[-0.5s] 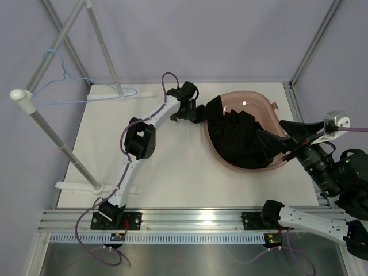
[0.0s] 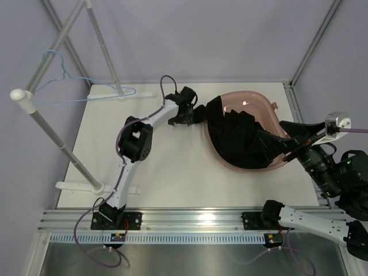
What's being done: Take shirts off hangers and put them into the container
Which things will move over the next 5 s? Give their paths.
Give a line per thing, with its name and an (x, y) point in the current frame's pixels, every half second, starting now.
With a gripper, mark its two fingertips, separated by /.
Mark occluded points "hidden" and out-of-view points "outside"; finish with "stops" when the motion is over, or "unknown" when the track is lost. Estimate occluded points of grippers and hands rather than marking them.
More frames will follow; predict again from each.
robot's left gripper: (174, 125)/(187, 125) (169, 119)/(184, 119) (165, 124)/(182, 124) (167, 123)/(183, 123) (167, 124)/(183, 124) (167, 124)/(183, 124) (166, 132)/(182, 131) (171, 132)/(187, 132) (175, 143)/(193, 147) (171, 162)/(187, 169) (166, 163)/(182, 172)
robot's right gripper: (257, 130)/(278, 120) (212, 110)/(236, 106) (212, 110)/(227, 109) (209, 121)/(223, 120) (211, 115)/(221, 113) (217, 115)/(217, 115) (233, 77)/(233, 77) (254, 95)/(254, 95) (237, 118)/(259, 119) (217, 141)/(237, 139) (220, 152)/(239, 148)

